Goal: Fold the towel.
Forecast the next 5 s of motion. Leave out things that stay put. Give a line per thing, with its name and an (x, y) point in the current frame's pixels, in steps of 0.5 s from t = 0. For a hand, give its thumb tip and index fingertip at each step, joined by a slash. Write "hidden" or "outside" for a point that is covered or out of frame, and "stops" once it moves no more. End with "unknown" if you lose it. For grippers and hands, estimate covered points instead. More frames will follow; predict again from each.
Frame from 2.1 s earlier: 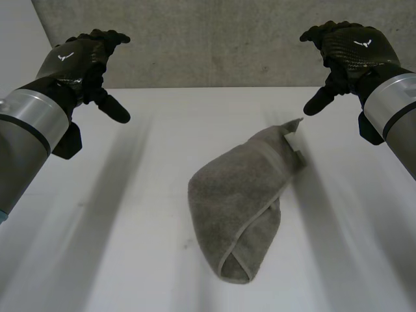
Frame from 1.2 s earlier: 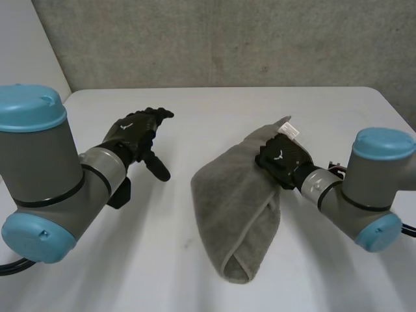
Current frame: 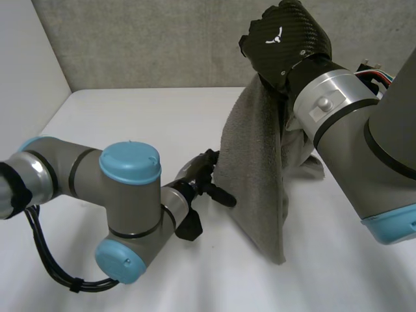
gray towel: (262, 156) (221, 127) (220, 180) (223, 180) (227, 180) (218, 153) (205, 132) (208, 141) (222, 159) (227, 166) (230, 170)
left robot hand: (233, 203)/(221, 154) (162, 114)/(160, 86) (160, 174)/(171, 127) (160, 186)/(171, 146) (159, 197)/(170, 165) (151, 148)/(157, 126) (137, 122)/(143, 105) (135, 129)/(144, 114) (141, 131)/(151, 118) (144, 151)/(155, 136) (148, 176)/(159, 157)
right robot hand: (260, 72)/(244, 52) (270, 68)/(257, 50) (266, 151)/(254, 133) (274, 159)/(261, 141) (281, 167)/(269, 150) (280, 123)/(272, 106) (275, 123)/(264, 105) (262, 167)/(248, 137) (245, 208)/(229, 157) (264, 202)/(250, 158) (291, 183)/(281, 154)

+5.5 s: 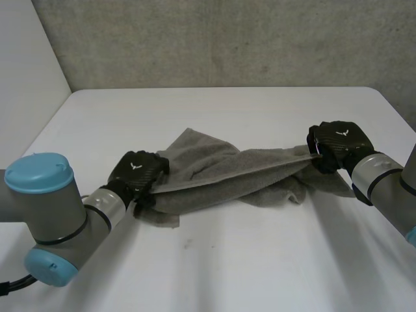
gray towel: (233, 174) (220, 126) (209, 99) (209, 155) (211, 151) (218, 161) (219, 139) (218, 108) (219, 108) (223, 153) (222, 175)
left robot hand: (151, 200)/(162, 179) (127, 133)/(137, 114) (111, 98)/(120, 80) (129, 194)/(138, 174) (118, 179)/(125, 163) (95, 171)/(108, 157) (94, 147)/(106, 133) (99, 118)/(108, 105) (106, 126)/(114, 112) (113, 191)/(127, 173) (85, 216)/(103, 200)
right robot hand: (318, 165)/(311, 150) (317, 112)/(310, 95) (315, 89)/(307, 71) (313, 185)/(301, 168) (327, 175)/(318, 161) (358, 186)/(340, 170) (356, 161)/(339, 145) (343, 125)/(331, 109) (340, 124)/(330, 107) (349, 175)/(337, 155) (362, 216)/(342, 198)

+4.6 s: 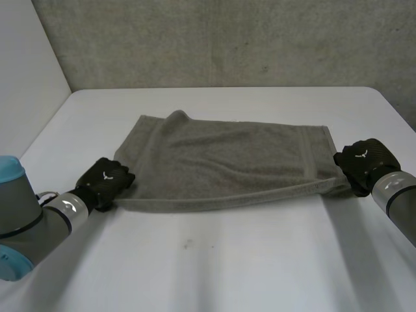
gray towel: (224, 162) (221, 179) (223, 182) (224, 179) (224, 176) (224, 176) (263, 180) (281, 182) (271, 184) (257, 187) (248, 189)
left robot hand: (114, 203)/(129, 185) (78, 220)/(96, 204) (102, 180)/(119, 166) (115, 158)/(136, 130) (112, 153)/(134, 103) (110, 164)/(121, 102) (111, 166)/(119, 101) (111, 165)/(118, 99) (130, 166)/(142, 100) (154, 169)/(172, 103) (173, 169)/(196, 103)
right robot hand: (351, 185)/(338, 165) (365, 224)/(343, 206) (347, 176)/(331, 160) (330, 152)/(317, 128) (339, 174)/(325, 133) (350, 201)/(338, 166) outside (318, 123)/(304, 99) (308, 138)/(292, 109) (296, 156)/(277, 121) (281, 173)/(261, 132)

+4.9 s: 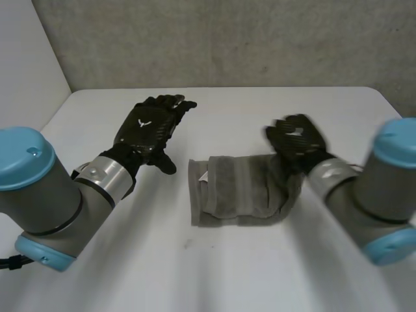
gray towel: (245, 189) (260, 189) (260, 189) (257, 188) (233, 191) (232, 191) (231, 191) (231, 191) (232, 196) (237, 205) (246, 160)
left robot hand: (173, 171)/(196, 105) (174, 163)/(195, 96) (179, 177)/(201, 112) (179, 179)/(201, 113) (181, 173)/(203, 108) (201, 177)/(218, 114) (194, 193)/(207, 135) (152, 137)/(163, 61) (108, 103)/(113, 10) (111, 107)/(116, 16) (113, 108)/(117, 18)
right robot hand: (286, 170)/(266, 131) (260, 186)/(243, 136) (332, 226)/(318, 192) (315, 206)/(304, 186) (223, 214)/(204, 183) (279, 191)/(264, 135) (272, 188)/(256, 136) (304, 130)/(295, 67) (345, 88)/(346, 10) (335, 105)/(332, 28) (334, 106)/(331, 31)
human hand: outside outside outside outside outside outside outside outside (309, 169)/(309, 162) (283, 181)/(280, 174) (283, 152)/(280, 144)

